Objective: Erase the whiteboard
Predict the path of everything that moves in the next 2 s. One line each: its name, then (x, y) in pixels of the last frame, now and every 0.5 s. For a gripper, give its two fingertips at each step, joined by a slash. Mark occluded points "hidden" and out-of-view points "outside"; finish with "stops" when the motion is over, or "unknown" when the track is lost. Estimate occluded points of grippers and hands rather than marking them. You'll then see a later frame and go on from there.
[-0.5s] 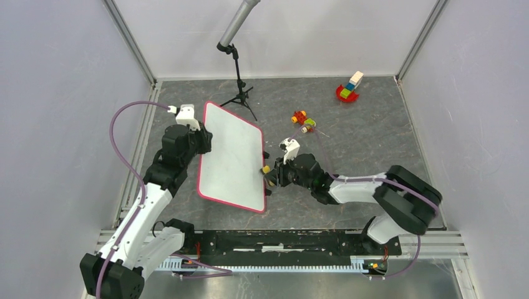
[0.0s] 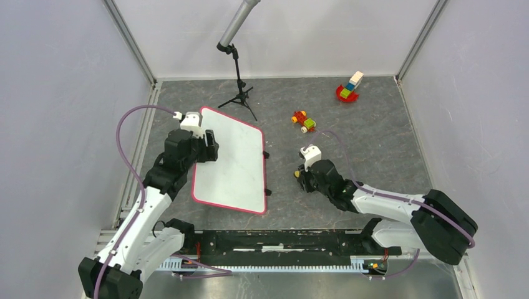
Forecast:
robot's left gripper: (199, 143)/(217, 144) (189, 139)/(213, 140) (183, 129)/(209, 128) (181, 106)/(207, 111) (170, 104)/(197, 115)
robot's right gripper: (298, 178)/(303, 175) (300, 181)/(305, 178) (296, 183)/(313, 173) (314, 147)/(340, 137) (346, 132)/(377, 126)

